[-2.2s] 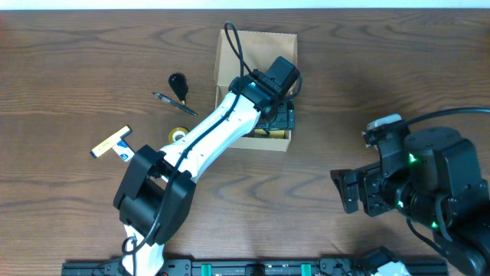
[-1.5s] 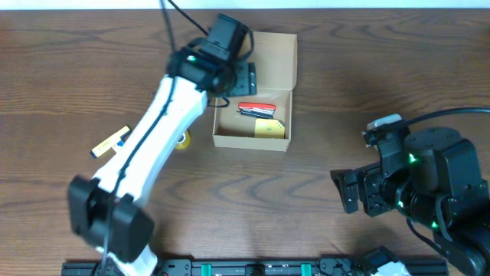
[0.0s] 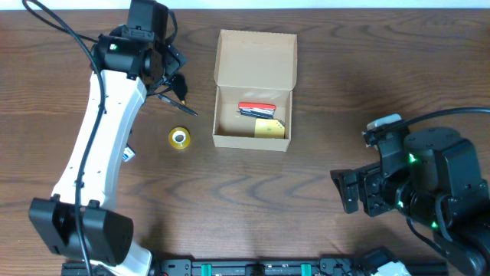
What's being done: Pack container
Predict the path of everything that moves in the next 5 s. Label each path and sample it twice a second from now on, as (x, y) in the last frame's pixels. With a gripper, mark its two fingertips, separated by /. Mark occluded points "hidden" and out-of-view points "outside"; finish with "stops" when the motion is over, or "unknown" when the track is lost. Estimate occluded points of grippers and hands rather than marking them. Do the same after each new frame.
robot's left gripper: (140, 89)/(169, 62) (150, 132)/(174, 106) (170, 137)/(190, 109) (177, 152)/(197, 124) (176, 154)/(194, 126) (172, 156)/(188, 128) (171, 156)/(186, 129) (173, 153)/(184, 132) (172, 154)/(184, 132) (173, 156)/(184, 135) (174, 152)/(182, 135)

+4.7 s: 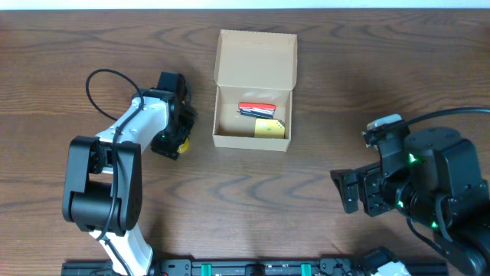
yellow tape roll: (178, 142) (173, 121) (167, 101) (185, 92) (209, 87) (225, 88) (229, 100) (233, 111) (235, 118) (235, 122) (234, 126)
robot's left gripper: (173, 155)/(184, 135) (175, 150)/(181, 137) (162, 115)/(169, 100) (186, 71)/(199, 59) (214, 70)/(231, 66) (227, 89)/(243, 94) (232, 107)/(246, 114) (229, 114)/(243, 121) (231, 116)/(245, 122) (231, 117)/(244, 124) (231, 122)/(244, 129)

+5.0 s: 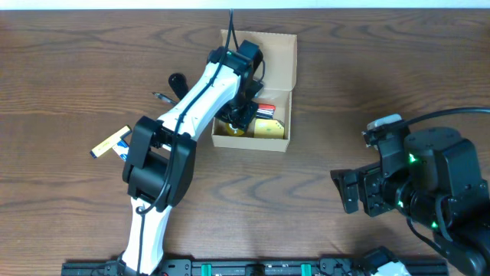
robot's left gripper: (231, 122)/(244, 129) (227, 122)/(240, 130) (223, 120)/(242, 131) (230, 100)/(249, 111) (219, 50)/(243, 62) (173, 53)/(201, 50) (148, 64)/(175, 53) (149, 96)/(170, 84) (142, 92)/(163, 87) (127, 104)/(145, 104) (103, 164)/(128, 160)

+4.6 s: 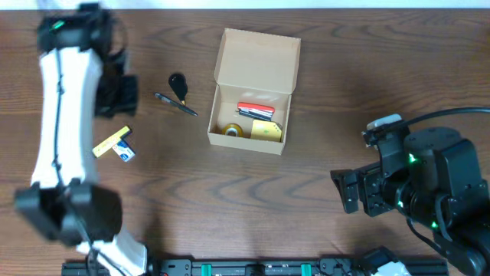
small blue and white box: (123, 150) hidden hidden hidden hidden hidden hidden hidden (133, 104) hidden hidden
robot's left gripper: (113, 120)/(132, 119) (107, 166)/(131, 161) (121, 165)/(139, 154) (116, 170)/(135, 155) (118, 163)/(137, 149) (115, 156)/(132, 145) (119, 153)/(129, 146) (124, 151)/(130, 146) (130, 101)/(137, 97) (193, 61)/(201, 60) (210, 70)/(217, 68)

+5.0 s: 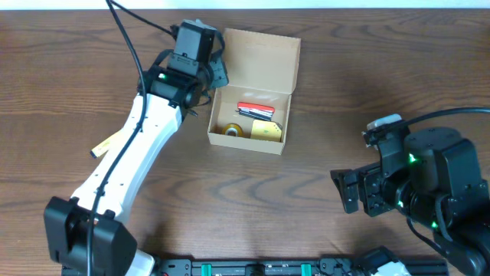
robot's left gripper: (210, 70)/(217, 68) (236, 82)/(242, 77) (232, 96)/(236, 89) (230, 103)/(233, 96) (231, 102)/(234, 96) (230, 106)/(233, 99) (227, 111)/(235, 92) (234, 97)/(235, 97) (244, 56)/(245, 55) (201, 72)/(223, 67) (194, 85)/(222, 90)

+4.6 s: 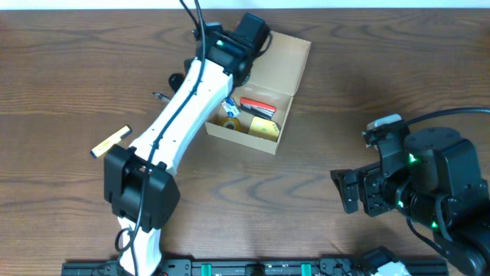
open cardboard box: (258, 88) (258, 88) (258, 88) (257, 88) (250, 85) (244, 83) stops
yellow notepad: (264, 130) (264, 130) (264, 130) (264, 129) (263, 124) (261, 120) stops
red and black stapler: (257, 108) (257, 108) (257, 108) (256, 108) (252, 105) (247, 102) stops
robot's left gripper: (191, 75)/(217, 72) (196, 88)/(223, 93) (203, 99)/(224, 104) (211, 103)/(215, 103) (211, 107)/(212, 107) (207, 110)/(208, 110) (199, 99)/(218, 99) (178, 66)/(203, 68) (128, 55)/(158, 51) (117, 57)/(137, 40) (115, 59)/(131, 41)

